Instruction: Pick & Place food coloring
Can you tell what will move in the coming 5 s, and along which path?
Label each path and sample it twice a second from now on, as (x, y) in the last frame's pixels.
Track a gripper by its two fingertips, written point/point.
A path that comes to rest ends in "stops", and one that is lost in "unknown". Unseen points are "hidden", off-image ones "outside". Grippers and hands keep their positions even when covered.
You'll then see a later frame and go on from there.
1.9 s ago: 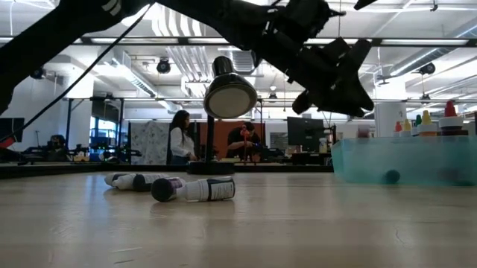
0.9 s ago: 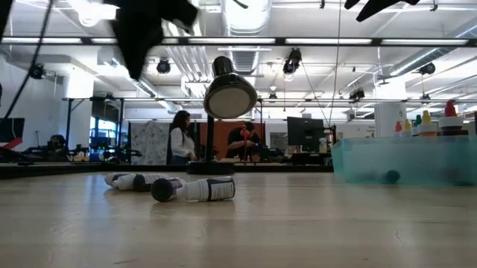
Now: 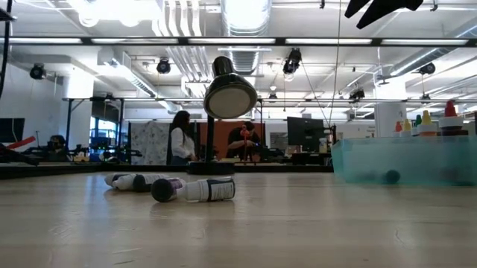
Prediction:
small white food coloring bottle: hidden hidden hidden (104, 115) (253, 54) (344, 79) hidden hidden hidden hidden hidden
dark-labeled food coloring bottle: (122, 180) (122, 180) (122, 180) (122, 180) (122, 180) (122, 180) (122, 180) (122, 180) (122, 180) (122, 180) (143, 163)
robot's left gripper: outside outside outside (105, 117)/(110, 114) (261, 58)/(263, 53) (348, 78)/(352, 74) (368, 110)/(378, 103) (293, 91)/(299, 89) (177, 124)/(164, 121) (134, 169)/(110, 171) (123, 186)/(114, 188)
robot's right gripper: (347, 19)/(357, 27) (347, 21)/(358, 30) (349, 29)/(360, 37) (341, 23)/(353, 32) (337, 15)/(350, 25) (343, 7)/(355, 19) (354, 3)/(366, 15) (358, 10)/(370, 20) (359, 25)/(371, 33) (361, 34)/(373, 42) (361, 36)/(374, 44)

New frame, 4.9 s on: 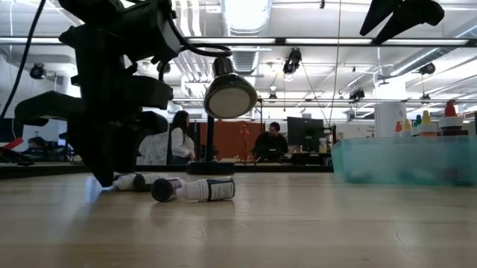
dark-labeled food coloring bottle: (121, 180) (232, 92) (317, 145) (367, 177) stops
green-labeled food coloring bottle: (142, 182) (142, 182) (142, 182) (142, 182) (142, 182) (145, 183) (149, 183) (147, 182) (139, 183) (148, 174) (231, 126)
robot's left gripper: (122, 187)/(107, 190) (228, 105)/(227, 105) (359, 94)/(362, 93) (314, 93)/(317, 91) (157, 129)/(150, 123) (126, 178)/(124, 176) (141, 175)/(139, 175) (144, 173)/(123, 178) (158, 166)/(136, 172) (144, 188)/(123, 194) (167, 144)/(164, 143)
robot's right gripper: (361, 36)/(374, 44) (361, 35)/(374, 43) outside/(365, 3) (362, 8)/(375, 17) (362, 14)/(375, 22) stops

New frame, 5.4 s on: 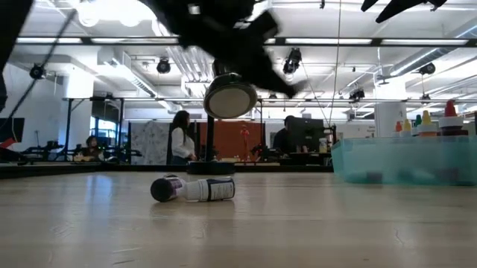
dark food coloring bottle: (169, 182) (169, 182) (169, 182) (170, 182) (171, 182) (193, 173) (295, 129) (370, 97) hidden hidden hidden
robot's left gripper: (293, 92)/(293, 92) (342, 114)/(347, 115) (280, 82)/(278, 79) (164, 143)/(141, 143) (176, 164)/(155, 169) (186, 192)/(171, 196) (306, 101)/(306, 101) (383, 114)/(385, 114) (370, 147)/(374, 148) (349, 55)/(350, 53) (201, 116)/(203, 108)
robot's right gripper: (362, 12)/(376, 21) (365, 10)/(378, 21) (364, 12)/(377, 22) (365, 17)/(378, 26) (365, 17)/(379, 27) (362, 23)/(376, 32) (359, 8)/(373, 19) (359, 4)/(373, 16) (360, 5)/(374, 17) (360, 4)/(373, 16) (364, 12)/(377, 23)

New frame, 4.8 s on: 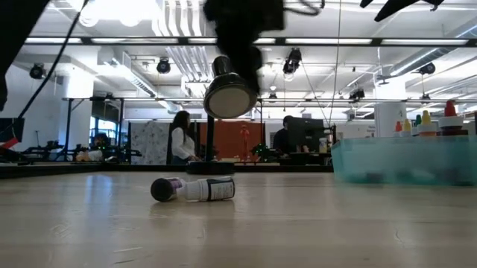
purple-labeled food coloring bottle: (169, 189) (169, 189) (169, 189) (168, 189) (150, 188) (188, 166) (248, 135) hidden hidden hidden hidden
robot's left gripper: (260, 89)/(256, 82) (169, 154)/(185, 141) (163, 167)/(184, 154) (160, 197)/(181, 188) (162, 201)/(167, 199) (190, 185)/(194, 183) (302, 87)/(304, 85) (375, 110)/(378, 109) (360, 113)/(371, 111) (269, 93)/(268, 89) (175, 130)/(165, 121)
robot's right gripper: (362, 8)/(375, 20) (365, 14)/(378, 26) (365, 15)/(378, 27) (365, 17)/(379, 28) (367, 21)/(381, 32) (368, 27)/(382, 36) (364, 12)/(377, 23) (366, 2)/(378, 14) (366, 4)/(378, 16) (368, 12)/(380, 23) (371, 18)/(382, 27)

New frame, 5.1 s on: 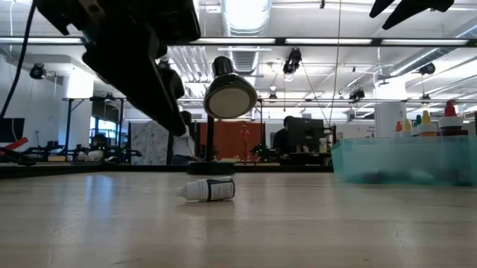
white-capped food coloring bottle: (208, 190) (209, 189) (217, 188) (268, 133) (319, 77) hidden hidden hidden hidden hidden hidden
robot's left gripper: (180, 131)/(172, 122) (191, 184)/(188, 180) (213, 189)/(218, 189) (240, 189)/(242, 190) (321, 85)/(325, 83) (367, 101)/(372, 97) (324, 64)/(331, 60) (269, 28)/(274, 19) (234, 6)/outside (195, 0)/outside (163, 27)/(161, 12)
robot's right gripper: (371, 18)/(383, 28) (372, 21)/(384, 31) (374, 27)/(386, 37) (374, 27)/(387, 37) (373, 10)/(385, 23) (372, 9)/(384, 21) (374, 9)/(385, 22) (376, 7)/(386, 19) outside outside outside/(379, 6)

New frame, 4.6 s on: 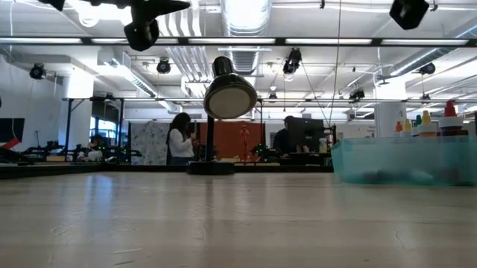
robot's left gripper: (189, 4)/outside (159, 27)/(156, 13) (143, 43)/(139, 29) (135, 45)/(130, 30) (136, 50)/(131, 37) (135, 52)/(130, 40) (135, 52)/(130, 39) (135, 52)/(129, 40) (135, 52)/(129, 39) (131, 53)/(125, 41) (115, 88)/(109, 78)
robot's right gripper: outside outside outside/(393, 2) outside/(387, 14) (390, 12)/(375, 32) (383, 41)/(371, 58) (383, 40)/(371, 58) (383, 55)/(371, 70) (383, 56)/(371, 72) (385, 50)/(373, 66) (385, 50)/(373, 66)

